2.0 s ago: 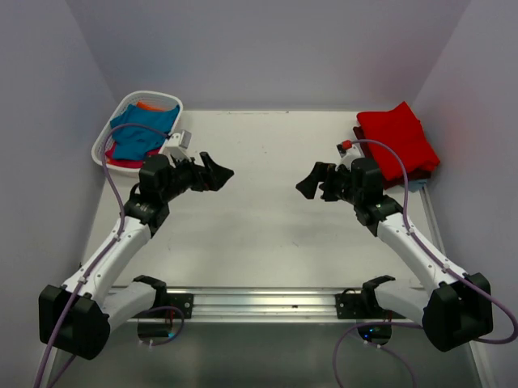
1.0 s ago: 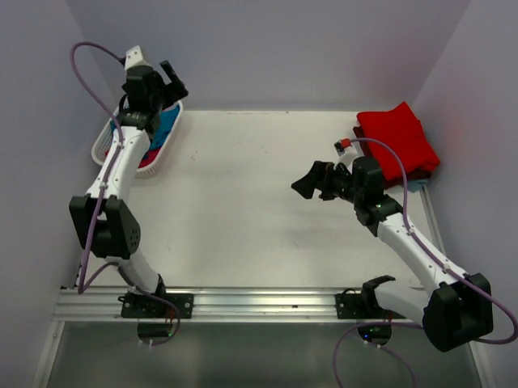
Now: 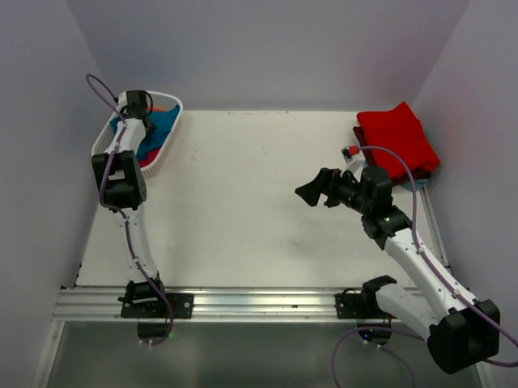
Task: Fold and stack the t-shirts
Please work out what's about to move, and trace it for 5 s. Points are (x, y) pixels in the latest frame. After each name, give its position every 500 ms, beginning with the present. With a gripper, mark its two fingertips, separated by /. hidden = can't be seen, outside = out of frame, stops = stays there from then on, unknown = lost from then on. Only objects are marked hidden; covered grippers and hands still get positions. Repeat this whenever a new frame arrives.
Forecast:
teal t-shirt: (143, 132) (162, 128) (219, 166) (272, 179) (224, 195) (206, 235) (204, 235) (202, 234) (206, 234) (230, 228) (249, 227)
robot's left gripper: (146, 134)/(146, 134) (173, 70)/(173, 70) (225, 112)/(225, 112) (280, 113)/(280, 113) (158, 137)/(158, 137) (186, 207)/(186, 207) (169, 200)/(169, 200) (156, 196)/(156, 196) (156, 198)/(156, 198) (159, 207)/(159, 207) (182, 216)/(198, 208)
robot's right gripper: (297, 190)/(316, 187) (295, 191)/(313, 189) (304, 183)/(325, 183) (319, 179)/(344, 183) (321, 180)/(346, 185) (294, 191)/(316, 194) (265, 215)/(283, 211) (269, 216)/(276, 215) (276, 218)/(277, 218) (313, 210)/(313, 210) (331, 204)/(331, 204)

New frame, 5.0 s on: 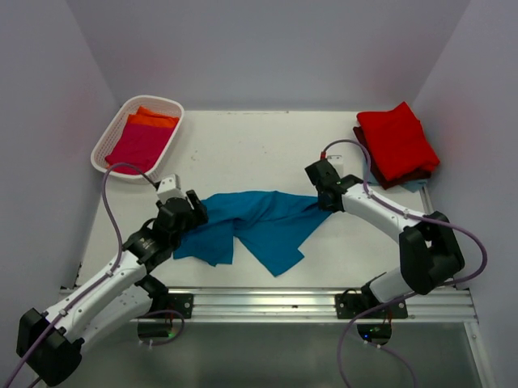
teal t-shirt: (250, 227) (250, 227) (249, 227) (249, 226) (256, 226) (263, 225) (254, 221) (250, 217) (247, 214) (239, 209) (248, 214)
robot's left gripper: (188, 212)/(205, 206) (216, 215)/(231, 214) (219, 257)/(233, 258) (210, 250)/(225, 251) (229, 243)/(229, 243) (203, 214)/(203, 214) (198, 203)/(198, 203) (195, 192)/(195, 192) (187, 182)/(187, 182) (159, 161)/(159, 161) (155, 172)/(136, 158)

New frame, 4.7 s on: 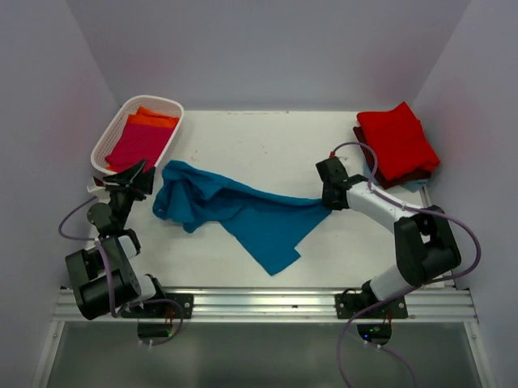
teal t-shirt: (240, 212) (254, 217) stops
robot's left gripper: (153, 167)/(145, 160) (159, 159)/(154, 142) (173, 187)/(186, 179) (201, 223)/(209, 221) (197, 228)/(204, 225) (191, 225)/(196, 223) (200, 214)/(205, 213) (195, 220)/(200, 219) (199, 221)/(204, 219) (203, 216)/(205, 215) (203, 211)/(203, 211)

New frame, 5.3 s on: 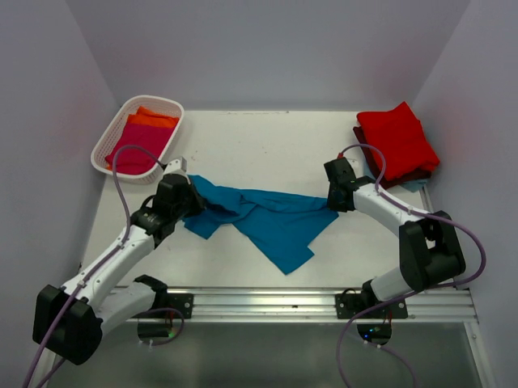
teal t-shirt: (254, 217) (254, 217) (254, 217) (254, 217) (254, 217) (255, 217) (255, 216) (251, 203) (250, 202) (264, 223) (267, 187)
robot's left gripper: (205, 201)/(205, 201) (195, 188)/(195, 188) (188, 175)/(188, 175) (187, 175)/(187, 175) (187, 176)/(187, 176) (187, 176)/(187, 176) (186, 176)/(186, 176) (178, 153)/(178, 153) (128, 141)/(128, 141) (125, 155)/(125, 155) (187, 118)/(187, 118)
robot's right gripper: (335, 208)/(335, 208) (340, 202)/(340, 202) (332, 203)/(352, 207) (346, 207)/(354, 210) (343, 209)/(350, 213) (342, 209)/(346, 211) (346, 208)/(346, 208) (356, 167)/(356, 167) (393, 150)/(393, 150) (420, 159)/(420, 159) (364, 133)/(364, 133)

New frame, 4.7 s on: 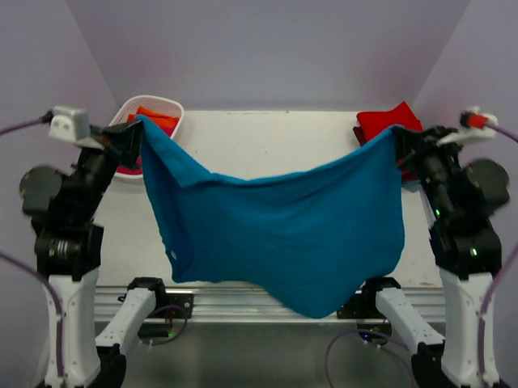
teal t-shirt: (277, 225) (261, 167) (248, 229) (261, 270) (271, 242) (271, 234) (281, 216) (284, 209) stops
robot's left gripper: (145, 119)/(145, 119) (173, 115)/(173, 115) (102, 245)/(102, 245) (161, 135)/(161, 135) (182, 171)/(182, 171) (191, 145)/(191, 145) (202, 136)/(202, 136) (203, 108)/(215, 106) (199, 120)/(221, 115) (253, 162)/(255, 162) (251, 209)/(252, 209)
robot's right gripper: (395, 125)/(395, 125) (376, 132)/(376, 132) (443, 236)/(443, 236) (377, 151)/(377, 151) (349, 181)/(349, 181) (348, 163)/(348, 163) (353, 138)/(353, 138) (354, 146)/(357, 147) (335, 145)/(357, 154) (316, 169)/(316, 169) (308, 192)/(308, 192)

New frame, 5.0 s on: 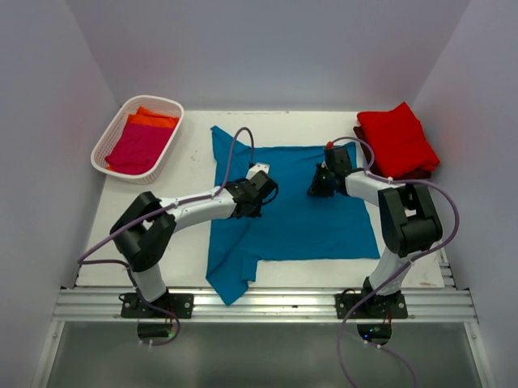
robot's left gripper: (250, 209)/(251, 210) (237, 217)/(243, 218) (241, 225)/(248, 226) (242, 228)/(242, 228) (221, 227)/(221, 227) (184, 231)/(184, 231) (178, 228)/(178, 228) (165, 220)/(189, 213) (216, 188)/(230, 189) (214, 181)/(227, 181) (217, 183)/(217, 183)

